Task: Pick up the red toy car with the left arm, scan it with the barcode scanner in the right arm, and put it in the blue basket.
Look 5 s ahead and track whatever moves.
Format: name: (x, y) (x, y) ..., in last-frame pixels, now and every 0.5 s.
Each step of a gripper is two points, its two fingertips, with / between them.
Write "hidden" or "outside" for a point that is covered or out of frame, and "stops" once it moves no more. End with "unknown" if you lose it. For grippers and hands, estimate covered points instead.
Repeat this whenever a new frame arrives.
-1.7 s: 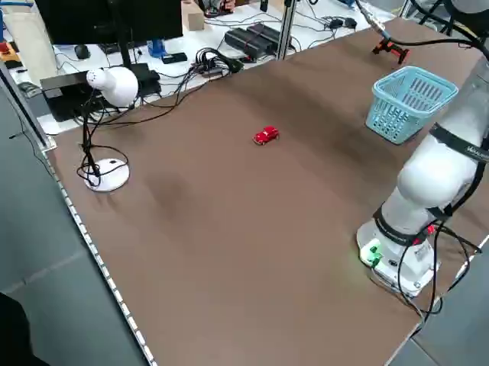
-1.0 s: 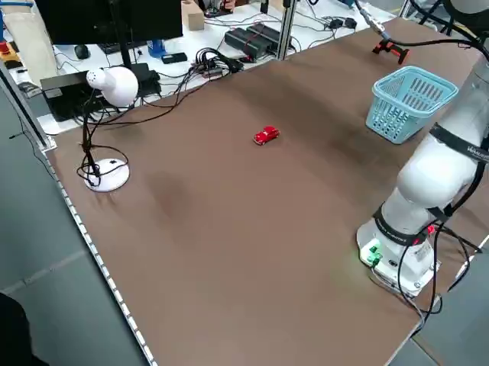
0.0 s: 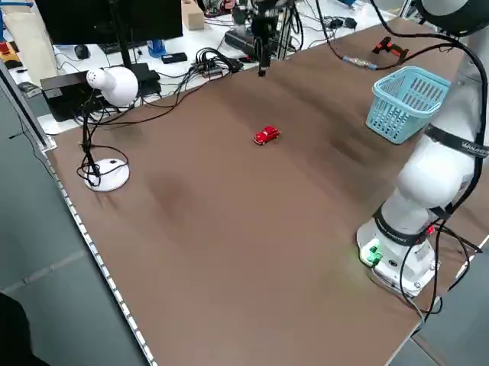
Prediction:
red toy car: (266, 135) (266, 135) (266, 135) (266, 135) (266, 135) (266, 135) (266, 134) (273, 110) (284, 71) (300, 40) (323, 21)
black robot gripper: (262, 75)/(256, 61) (267, 97)/(257, 83) (271, 118)/(258, 106) (274, 134)/(259, 122) (273, 139)/(260, 128) (273, 140)/(261, 130) (272, 139)/(263, 130) (278, 115)/(271, 107) (288, 75)/(282, 68) (304, 44)/(297, 37) (328, 25)/(320, 18)

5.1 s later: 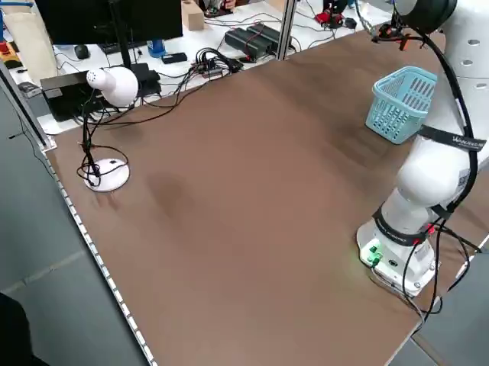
red toy car: (328, 17) (339, 20) (348, 22) (350, 22) (353, 23) (355, 23) (357, 22) (360, 22) (360, 23) (362, 25) (375, 27)
black robot gripper: (332, 21)/(325, 14) (344, 23)/(335, 17) (354, 25)/(344, 19) (356, 25)/(346, 19) (359, 25)/(348, 19) (361, 25)/(351, 19) (363, 25)/(353, 19) (365, 25)/(355, 18) (366, 25)/(356, 19) (368, 27)/(359, 21) (380, 29)/(371, 24)

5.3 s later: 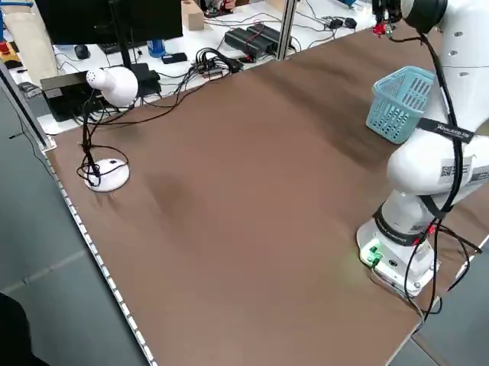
red toy car: (382, 28) (397, 50) (411, 72) (416, 87) (413, 98) (410, 104) (408, 107) (405, 111) (404, 113) stops
black robot gripper: (388, 30)/(378, 25) (403, 52)/(392, 47) (418, 74)/(406, 69) (422, 89)/(410, 84) (419, 101)/(407, 95) (417, 107)/(405, 102) (414, 110)/(403, 105) (412, 113)/(401, 108) (411, 115)/(400, 109) stops

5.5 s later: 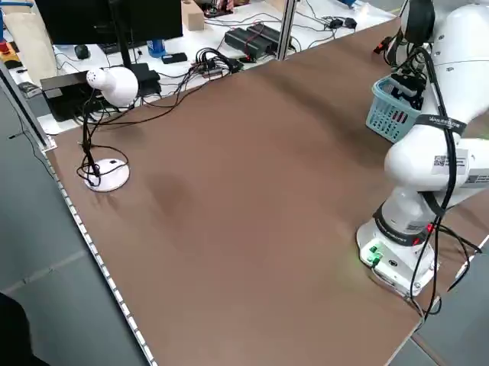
black robot gripper: (415, 117)/(394, 108) (413, 101)/(395, 89) (412, 84)/(395, 71) (389, 60)/(374, 47) (371, 41)/(357, 27) outside outside outside outside outside outside

